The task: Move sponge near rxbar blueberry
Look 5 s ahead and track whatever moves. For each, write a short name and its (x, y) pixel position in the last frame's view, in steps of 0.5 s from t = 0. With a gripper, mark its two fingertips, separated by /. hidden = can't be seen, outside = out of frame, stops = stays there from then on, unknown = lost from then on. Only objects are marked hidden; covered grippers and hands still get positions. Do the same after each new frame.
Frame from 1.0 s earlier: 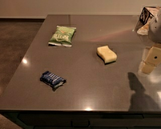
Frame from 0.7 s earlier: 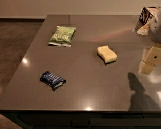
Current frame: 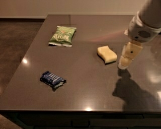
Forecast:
yellow sponge: (107, 55) (107, 55) (107, 55) (107, 55) (107, 55) (106, 56) (105, 57) (93, 59) (81, 62) (74, 64) (67, 66)
robot gripper: (122, 68)/(124, 52) (112, 63)/(116, 50) (105, 61)/(111, 48) (100, 61)/(109, 48) (97, 61)/(107, 49) (99, 60)/(106, 52) (99, 59)/(104, 53) (89, 61)/(93, 55) (78, 66)/(81, 59) (72, 68)/(75, 61) (66, 70)/(68, 62)

